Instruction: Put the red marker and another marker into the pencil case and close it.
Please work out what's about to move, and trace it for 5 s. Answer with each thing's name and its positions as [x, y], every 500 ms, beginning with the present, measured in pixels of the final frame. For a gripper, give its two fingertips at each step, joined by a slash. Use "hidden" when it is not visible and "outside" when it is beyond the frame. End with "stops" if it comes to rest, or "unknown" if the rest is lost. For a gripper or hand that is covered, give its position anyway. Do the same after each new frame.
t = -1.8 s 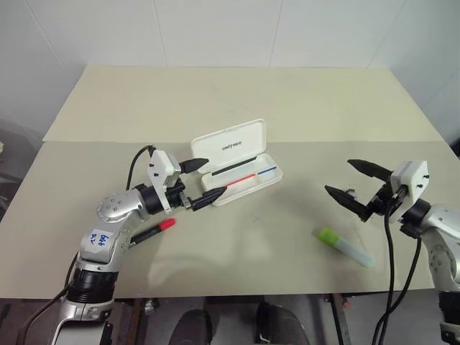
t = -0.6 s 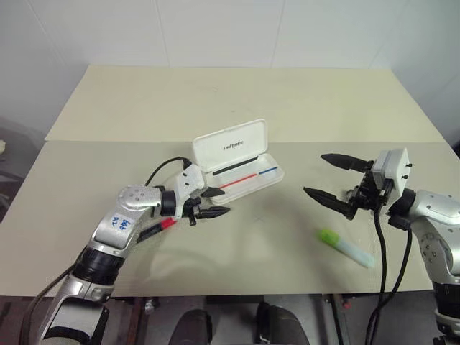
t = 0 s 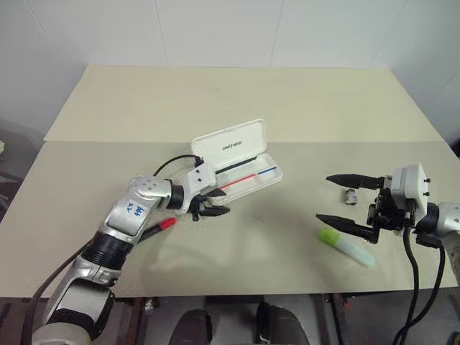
white pencil case: [236, 163] [236, 163] [245, 170] [258, 185] [265, 196] [266, 199] [264, 199] stops
left gripper: [226, 194]/[230, 210] [232, 195]/[235, 205] [231, 201]/[234, 207] [239, 216]/[242, 222] [243, 227]/[245, 237] [247, 226]/[249, 246] [219, 221]/[224, 247] [172, 219]/[179, 245] [134, 225]/[149, 245] [139, 219]/[155, 239] [150, 223]/[158, 234]
right gripper: [326, 178]/[316, 215] [330, 181]/[322, 217] [333, 175]/[323, 211] [331, 176]/[321, 211] [328, 177]/[318, 212] [319, 178]/[310, 212] [305, 178]/[299, 212] [291, 176]/[289, 210] [289, 177]/[287, 211] [291, 183]/[293, 220] [292, 189]/[297, 230]

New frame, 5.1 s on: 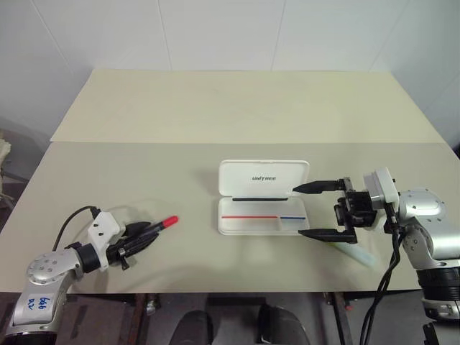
black marker with red cap: [148, 233] [166, 213] [200, 200] [237, 202] [255, 209] [259, 211] [259, 211] [259, 211] [255, 211] stops
highlighter with green cap: [346, 248] [346, 248] [346, 248] [346, 248] [346, 248] [346, 248] [346, 248] [346, 248] [346, 248] [344, 246] [333, 218]
left gripper: [152, 224]/[159, 234] [170, 207]/[176, 216] [204, 194]/[208, 205] [241, 196]/[243, 206] [260, 199]/[263, 215] [259, 196]/[264, 224] [247, 196]/[250, 228] [234, 196]/[237, 232] [225, 195]/[226, 232] [220, 193]/[221, 230] [208, 200]/[210, 236]
right gripper: [293, 190]/[298, 231] [297, 185]/[301, 225] [319, 183]/[316, 220] [336, 184]/[326, 220] [337, 187]/[325, 221] [343, 192]/[329, 226] [356, 210]/[343, 240] [370, 227]/[357, 254] [355, 239]/[340, 264] [348, 241]/[337, 254] [336, 213]/[327, 226]

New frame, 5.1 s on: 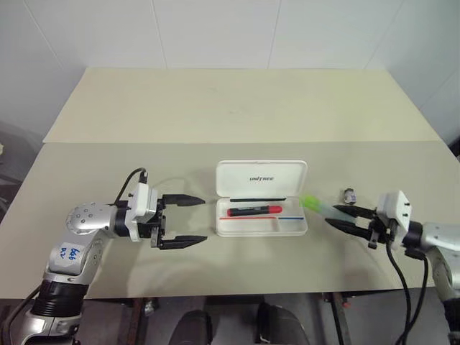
highlighter with green cap: [330, 211] [283, 219] [244, 226] [241, 222] [249, 226] stops
small grey eraser: [351, 197] hidden hidden hidden hidden hidden [351, 197] [351, 197] [351, 197] [335, 199] [306, 201]
left gripper: [206, 202]/[208, 237] [198, 207]/[202, 241] [190, 210]/[197, 244] [191, 210]/[198, 243] [193, 208]/[200, 242] [202, 203]/[208, 237] [213, 200]/[222, 234] [219, 198]/[228, 231] [222, 193]/[231, 227] stops
right gripper: [333, 206]/[325, 219] [284, 211]/[281, 226] [242, 216]/[244, 233] [239, 212]/[241, 229] [235, 203]/[243, 236] [279, 180]/[275, 212] [328, 179]/[307, 196] [344, 186]/[324, 190] [352, 190]/[341, 189] [335, 192]/[328, 193] [298, 196]/[295, 203]

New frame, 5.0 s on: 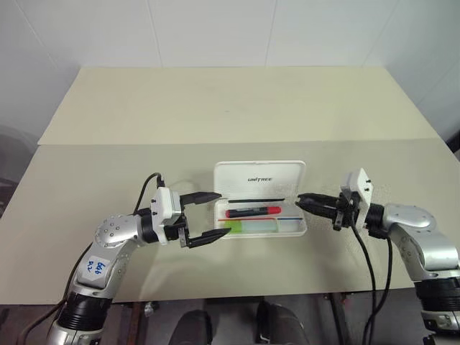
white pencil case: [262, 199] [262, 199] [262, 199] [262, 199] [262, 199] [262, 199] [262, 199] [262, 199] [262, 200] [263, 205] [263, 214]
small grey eraser: [306, 201] [285, 220] [284, 218] [287, 221] [290, 224] [293, 226] [293, 226] [293, 226] [293, 226] [293, 226] hidden
left gripper: [222, 196]/[231, 229] [221, 193]/[232, 227] [218, 192]/[229, 226] [219, 190]/[230, 225] [220, 189]/[230, 223] [219, 188]/[229, 222] [203, 189]/[213, 216] [195, 180]/[195, 183] [200, 158]/[202, 160] [229, 175]/[231, 178] [244, 203]/[245, 206]
right gripper: [298, 196]/[295, 203] [276, 216]/[276, 224] [274, 213]/[275, 222] [276, 207]/[277, 224] [276, 198]/[278, 224] [286, 186]/[285, 219] [333, 180]/[325, 211] [333, 179]/[325, 211] [329, 177]/[320, 209] [327, 177]/[318, 209] [325, 179]/[315, 210]

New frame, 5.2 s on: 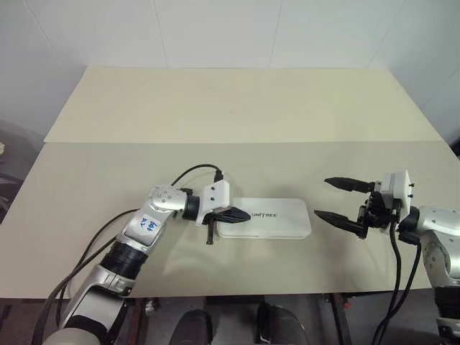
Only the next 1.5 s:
left gripper: [249, 215]/[251, 218] [244, 213]/[246, 217] [211, 190]/[215, 202] [203, 181]/[214, 212]

